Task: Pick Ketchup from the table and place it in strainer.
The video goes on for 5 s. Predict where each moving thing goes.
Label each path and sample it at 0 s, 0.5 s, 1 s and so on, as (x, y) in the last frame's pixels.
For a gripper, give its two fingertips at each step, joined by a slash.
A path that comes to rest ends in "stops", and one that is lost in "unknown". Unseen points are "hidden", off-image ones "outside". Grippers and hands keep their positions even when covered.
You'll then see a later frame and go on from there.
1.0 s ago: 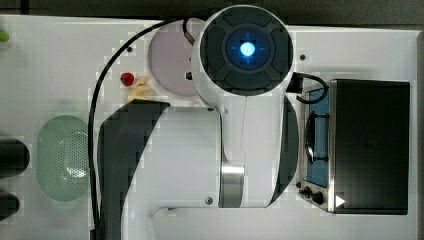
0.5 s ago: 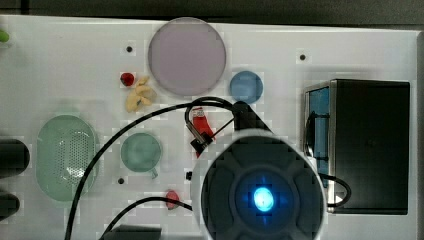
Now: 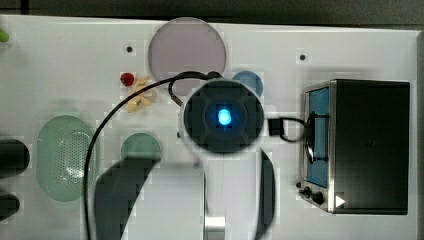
red ketchup bottle: hidden hidden hidden hidden hidden hidden hidden (93, 125) (70, 145) (72, 149) (74, 153)
gripper: (230, 152)/(197, 125) (225, 151)/(194, 141) (223, 134)/(193, 134) (219, 141)/(191, 144) (221, 146)/(197, 149) (219, 147)/(199, 150) (212, 130)/(188, 135) (137, 121)/(107, 125) (77, 162)/(51, 165) (72, 166)/(48, 168) (77, 165)/(44, 166)

